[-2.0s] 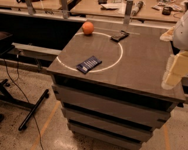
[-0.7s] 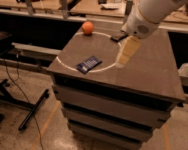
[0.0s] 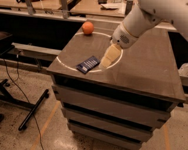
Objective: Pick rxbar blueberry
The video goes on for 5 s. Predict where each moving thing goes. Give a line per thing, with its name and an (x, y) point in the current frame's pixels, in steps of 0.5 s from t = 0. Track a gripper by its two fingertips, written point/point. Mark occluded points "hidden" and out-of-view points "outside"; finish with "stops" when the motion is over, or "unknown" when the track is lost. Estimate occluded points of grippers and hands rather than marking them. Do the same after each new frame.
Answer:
blue rxbar blueberry bar: (89, 64) (89, 64) (89, 64) (88, 65) (85, 65) (86, 64) (87, 64) (88, 62) (92, 57) (76, 73) (76, 73)
robot gripper: (101, 68)/(111, 42) (94, 72)/(105, 47) (89, 74)/(100, 52) (85, 72)/(95, 57) (82, 71)/(88, 62) (83, 71)/(87, 64) (83, 70)/(86, 64) (84, 68)/(87, 63) (89, 63)/(91, 58) (103, 44)/(101, 40) (103, 44)/(100, 40)

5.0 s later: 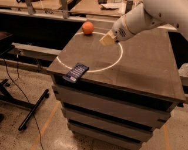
blue rxbar blueberry bar: (76, 73) (76, 73) (76, 73) (76, 73) (76, 73) (75, 72) (74, 71) (76, 67) (79, 59) (82, 50) (86, 42)
robot gripper: (103, 44)/(100, 40) (94, 52)/(92, 45) (84, 66)/(85, 50) (84, 79)/(80, 51) (83, 87)/(75, 54) (73, 85)/(68, 64) (68, 80)/(66, 67) (69, 73)/(68, 61) (71, 63)/(71, 51) (74, 53)/(75, 41) (79, 45)/(80, 33)

